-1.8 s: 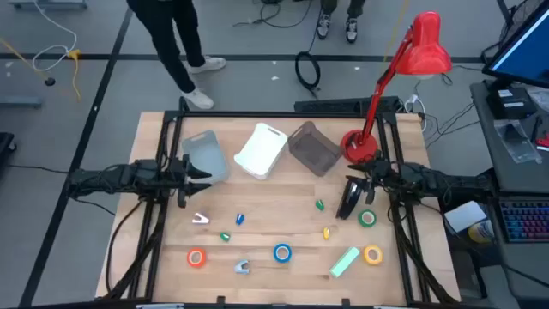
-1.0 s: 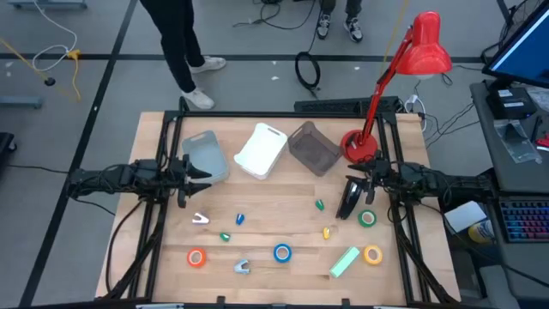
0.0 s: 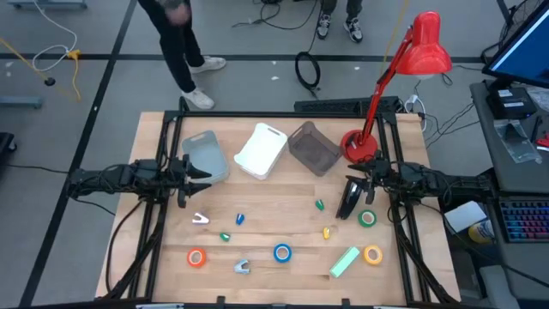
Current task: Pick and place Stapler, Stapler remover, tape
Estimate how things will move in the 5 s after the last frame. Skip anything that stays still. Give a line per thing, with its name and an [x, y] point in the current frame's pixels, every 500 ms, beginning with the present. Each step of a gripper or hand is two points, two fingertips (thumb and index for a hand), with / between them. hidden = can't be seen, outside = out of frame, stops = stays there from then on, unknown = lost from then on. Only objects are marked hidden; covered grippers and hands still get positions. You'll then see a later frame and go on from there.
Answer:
human hand: [188, 15]/[184, 24] [185, 13]/[181, 21] [182, 10]/[177, 19] [177, 3]/[172, 21] [177, 3]/[172, 20] [177, 3]/[172, 20] [176, 5]/[173, 19] [175, 6]/[173, 19] [178, 6]/[176, 17] [182, 5]/[180, 15] [187, 4]/[184, 13]
robot's right gripper: [346, 176]/[347, 167] [346, 176]/[347, 167] [346, 176]/[347, 167] [346, 176]/[347, 168] [346, 174]/[348, 166] [348, 166]/[350, 159] [343, 170]/[346, 161] [349, 188]/[351, 180] [358, 210]/[360, 205] [354, 235]/[354, 228] [349, 251]/[347, 244]

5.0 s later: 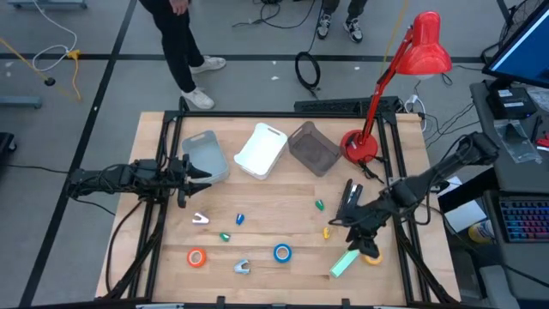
human hand: [187, 4]/[184, 13] [184, 6]/[180, 15] [179, 9]/[176, 16] [176, 11]/[172, 18] [176, 11]/[173, 18] [176, 11]/[173, 19] [177, 11]/[173, 19] [177, 11]/[173, 19] [177, 12]/[173, 19] [175, 14]/[171, 21] [174, 15]/[170, 21]
robot's right gripper: [349, 251]/[347, 244] [353, 253]/[352, 250] [354, 251]/[353, 251] [356, 251]/[353, 247] [357, 256]/[349, 245] [358, 260]/[349, 250] [356, 258]/[348, 248] [355, 257]/[349, 249] stops

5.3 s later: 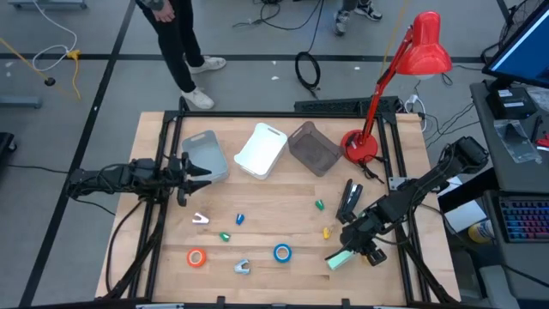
mint green stapler: [343, 257] [343, 256] [341, 255] [332, 245] [308, 217] [293, 193] [287, 184] stops
human hand: [174, 15]/[171, 21] [174, 15]/[171, 22] [174, 16]/[171, 23] [178, 20]/[174, 27] [189, 22]/[184, 29] outside outside outside outside outside outside
robot's left gripper: [212, 173]/[212, 183] [212, 173]/[212, 183] [212, 173]/[212, 183] [211, 171]/[211, 180] [208, 166]/[207, 176] [211, 164]/[209, 171] [235, 177]/[234, 185] [260, 186]/[259, 196] [263, 185]/[262, 195] [264, 179]/[264, 189] [263, 172]/[264, 190]
robot's right gripper: [354, 254]/[349, 247] [353, 254]/[349, 247] [352, 254]/[348, 247] [343, 247]/[340, 240] [317, 215]/[317, 207] [303, 196]/[304, 189] [297, 188]/[299, 180] stops

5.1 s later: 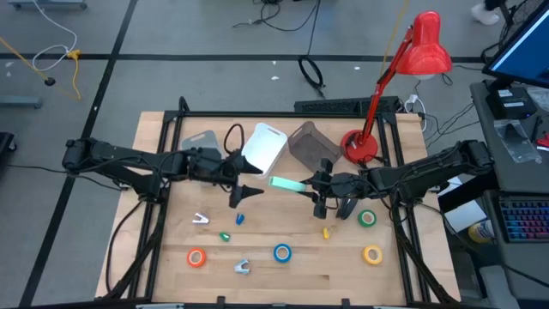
robot's left gripper: [263, 173]/[264, 192] [265, 172]/[265, 196] [274, 166]/[274, 191] [283, 170]/[283, 195] [285, 171]/[285, 196] [284, 170]/[284, 194] [284, 177]/[283, 200] [288, 175]/[288, 199] stops

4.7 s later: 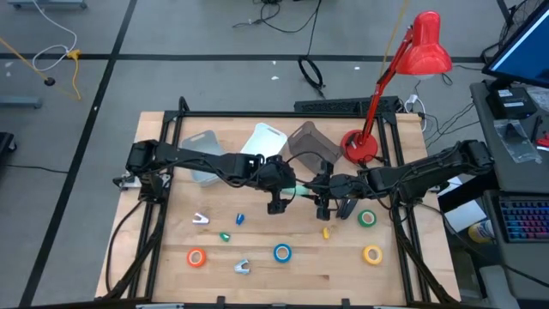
mint green stapler: [291, 190] [291, 190] [291, 190] [291, 190] [291, 192] [289, 193] [274, 186] [257, 163] [220, 137] [210, 139] [200, 141]
robot's left gripper: [289, 176]/[290, 199] [289, 175]/[290, 198] [289, 177]/[290, 200] [289, 181]/[290, 198] [289, 188]/[290, 196] [289, 189]/[290, 196] [270, 182]/[271, 189] [248, 163]/[251, 170] [214, 137]/[219, 143] [203, 145]/[209, 150] [201, 146]/[207, 149]
robot's right gripper: [302, 194]/[303, 187] [302, 194]/[303, 187] [302, 194]/[303, 187] [302, 194]/[303, 187] [302, 196]/[303, 188] [302, 198]/[302, 188] [312, 196]/[313, 186] [326, 194]/[328, 184] stops

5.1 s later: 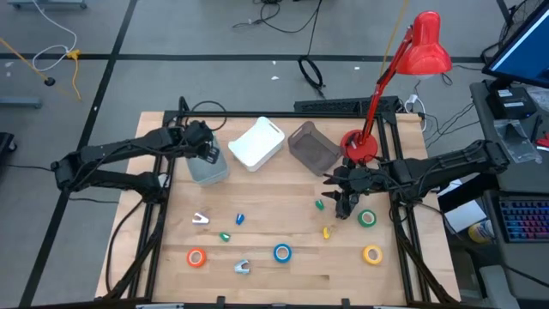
mint green stapler: [198, 142] [198, 147] [204, 155] [203, 159] [203, 162] stops
robot's left gripper: [200, 146]/[207, 148] [200, 150]/[206, 149] [202, 156]/[209, 155] [196, 162]/[203, 160] [196, 162]/[203, 161] [196, 163]/[203, 162] [193, 164]/[206, 161] [205, 152]/[217, 152] [233, 170]/[241, 177] [243, 195]/[250, 204] [250, 204]/[256, 214]

